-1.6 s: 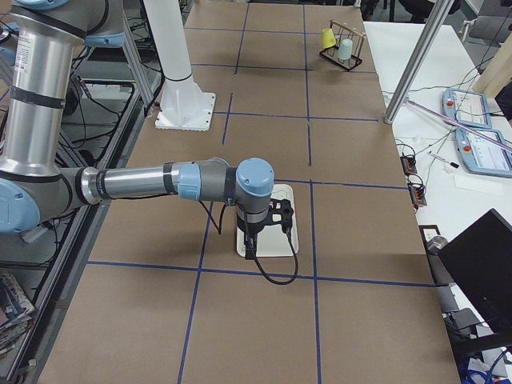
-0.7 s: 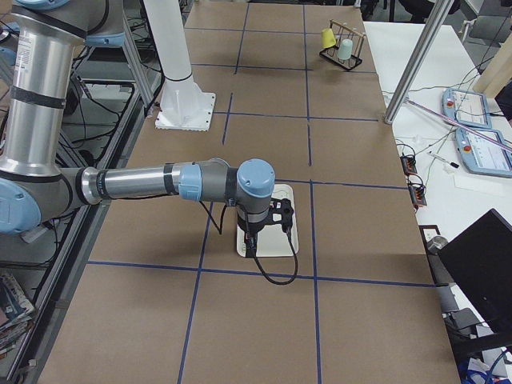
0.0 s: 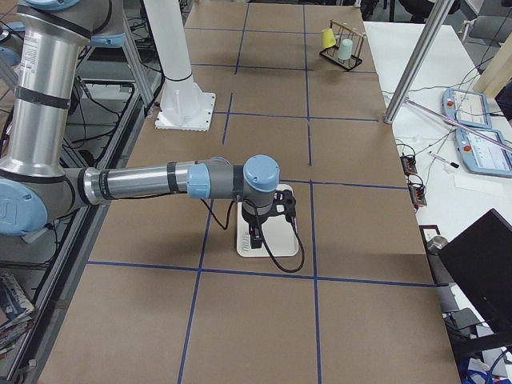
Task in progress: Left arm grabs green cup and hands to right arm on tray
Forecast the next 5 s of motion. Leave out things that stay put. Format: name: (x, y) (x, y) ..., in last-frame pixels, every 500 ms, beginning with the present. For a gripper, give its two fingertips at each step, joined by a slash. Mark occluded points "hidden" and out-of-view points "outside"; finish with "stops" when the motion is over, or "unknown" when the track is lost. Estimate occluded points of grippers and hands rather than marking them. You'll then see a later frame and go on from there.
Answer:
robot's left gripper: outside/(275, 2) (289, 3)/(287, 8) (307, 16)/(306, 22) (332, 24)/(332, 32) (349, 29)/(350, 38) (348, 38)/(349, 48) (344, 43)/(345, 53) stops
robot's right gripper: (251, 217)/(254, 243) (253, 213)/(258, 238) (257, 206)/(263, 231) (258, 203)/(264, 228) (258, 201)/(264, 226) (257, 204)/(263, 228) (257, 205)/(262, 230) stops

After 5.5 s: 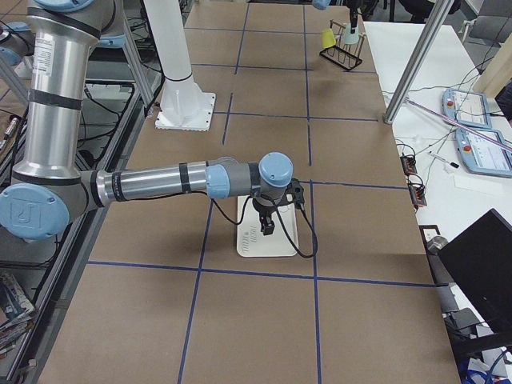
pale green cup: (350, 34) (333, 46) (315, 59) (298, 58) (281, 58) (265, 56) (255, 51) (251, 48) stops
robot's left gripper: (350, 31)/(350, 38) (345, 27)/(347, 32) (312, 56)/(316, 59) (289, 74)/(295, 71) (276, 67)/(283, 58) (258, 60)/(265, 50) (248, 57)/(256, 46) stops
robot's right gripper: (257, 205)/(263, 230) (267, 191)/(275, 215) (280, 155)/(287, 175) (280, 112)/(283, 132) (270, 74)/(269, 97) (255, 48)/(255, 71) (252, 39)/(251, 61) (250, 36)/(249, 58) (247, 36)/(246, 56) (247, 43)/(246, 49) (248, 45)/(248, 46)

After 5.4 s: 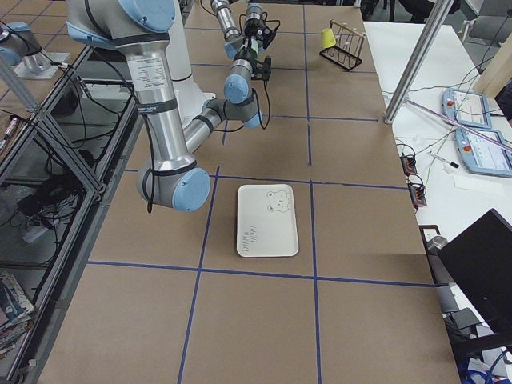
pale green cup: (252, 47) (251, 73) (262, 116) (274, 160) (273, 186) (272, 203) (270, 207) (268, 212) (268, 213) (268, 213) hidden
robot's left gripper: (246, 58)/(257, 42) (259, 57)/(269, 40) (282, 70)/(288, 60) (293, 60)/(297, 58) (294, 50)/(295, 52) (294, 44)/(295, 46) (296, 42)/(296, 44) (296, 41)/(297, 43) (294, 39)/(295, 42) (297, 23)/(295, 28) (295, 6)/(293, 11)
robot's right gripper: (249, 45)/(249, 46) (248, 68)/(248, 68) (261, 111)/(261, 112) (279, 150)/(279, 151) (279, 181)/(279, 182) (272, 197)/(272, 197) (269, 204)/(269, 205) (268, 204)/(268, 206) (277, 187)/(276, 203) (279, 195)/(278, 219) (266, 217)/(265, 244)

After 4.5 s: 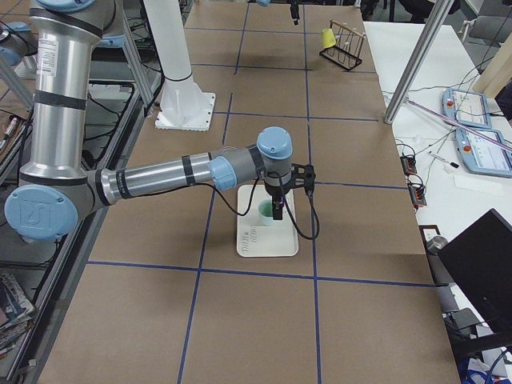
robot's left gripper: (297, 23)/(295, 28) (295, 6)/(293, 11) outside outside outside stops
robot's right gripper: (279, 194)/(279, 218) (267, 217)/(266, 243) (263, 218)/(261, 244) (263, 217)/(261, 244) (262, 218)/(260, 245) (255, 218)/(253, 245) (252, 220)/(250, 247) stops

